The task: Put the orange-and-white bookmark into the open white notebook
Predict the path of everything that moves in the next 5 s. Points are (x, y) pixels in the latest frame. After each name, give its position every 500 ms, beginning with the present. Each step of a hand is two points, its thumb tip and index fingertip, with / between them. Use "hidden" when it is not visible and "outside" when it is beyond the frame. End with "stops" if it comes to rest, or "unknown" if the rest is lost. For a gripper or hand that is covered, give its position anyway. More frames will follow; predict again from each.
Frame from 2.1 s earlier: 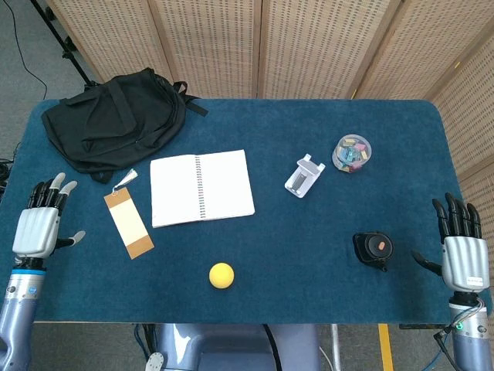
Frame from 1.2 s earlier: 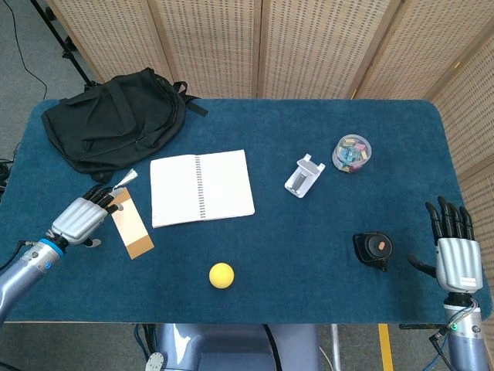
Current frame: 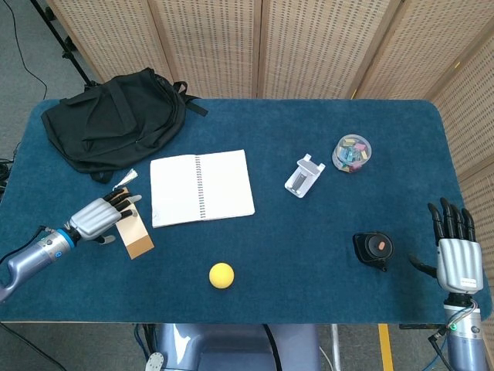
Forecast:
orange-and-white bookmark: (129, 223) (129, 223) (129, 223) (129, 222) (128, 220) (147, 175) (188, 162) (203, 179) (211, 180) (216, 182) (216, 183)
left robot hand: (113, 238)/(136, 214) (121, 236)/(141, 213) (122, 235)/(143, 213) (122, 233)/(142, 212) (123, 230)/(141, 211) (142, 190)/(163, 172) (185, 175)/(205, 160) (200, 190)/(219, 177) (209, 191)/(228, 179) (214, 194)/(233, 182) (213, 195)/(234, 181)
right robot hand: (410, 257)/(430, 204) (410, 258)/(431, 205) (410, 258)/(431, 205) (410, 258)/(430, 205) (409, 259)/(430, 206) (409, 257)/(430, 205) (418, 254)/(442, 202) (418, 254)/(442, 203) (422, 253)/(448, 202) (427, 252)/(455, 202) (428, 252)/(458, 202)

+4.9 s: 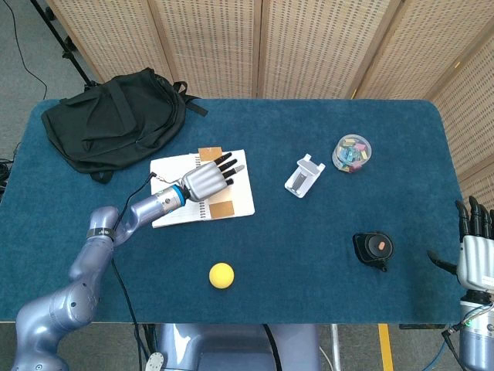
left robot hand: (214, 195)/(233, 182) (211, 196)/(239, 176) (202, 193)/(239, 173) (196, 213)/(228, 185) (201, 225)/(228, 190) (201, 226)/(225, 191) (201, 230)/(223, 195) (202, 234)/(223, 199) (201, 232)/(222, 198) (207, 230)/(228, 196) (207, 232)/(228, 198)

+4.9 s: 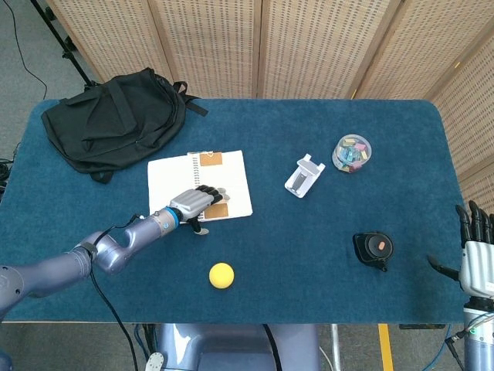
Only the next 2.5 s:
left robot hand: (208, 232)/(228, 198) (206, 233)/(227, 199) (202, 232)/(224, 198) (202, 229)/(225, 193) (194, 213)/(214, 171) (120, 219)/(120, 166)
right robot hand: (428, 257)/(458, 206) (428, 258)/(457, 207) (428, 258)/(457, 207) (428, 259)/(457, 208) (425, 260)/(455, 209) (418, 265)/(442, 212)

